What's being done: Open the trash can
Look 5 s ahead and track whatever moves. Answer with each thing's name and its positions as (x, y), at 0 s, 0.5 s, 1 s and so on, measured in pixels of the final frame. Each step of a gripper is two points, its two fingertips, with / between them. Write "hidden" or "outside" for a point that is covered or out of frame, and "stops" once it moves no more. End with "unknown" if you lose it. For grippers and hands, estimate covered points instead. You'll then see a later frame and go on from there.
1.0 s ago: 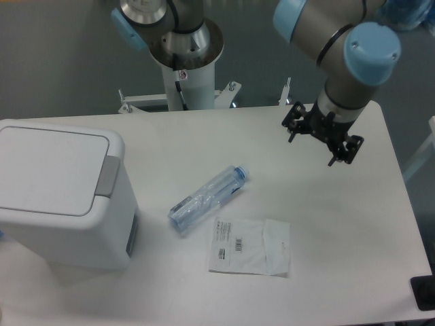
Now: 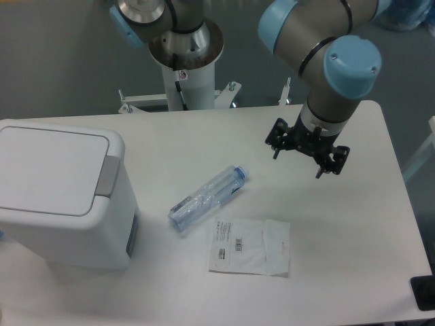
white trash can lid: (49, 170) (49, 170) (49, 170) (49, 170) (49, 170) (49, 170) (31, 154) (9, 133) stops
gripper: (318, 171)/(279, 153) (297, 203)/(252, 192) (248, 222)/(199, 218) (215, 205)/(166, 200) (182, 188)/(132, 182) (160, 188)/(111, 180) (161, 190)/(112, 183) (162, 195)/(113, 189) (191, 192)/(142, 188) (287, 178)/(242, 178) (343, 178)/(295, 172)

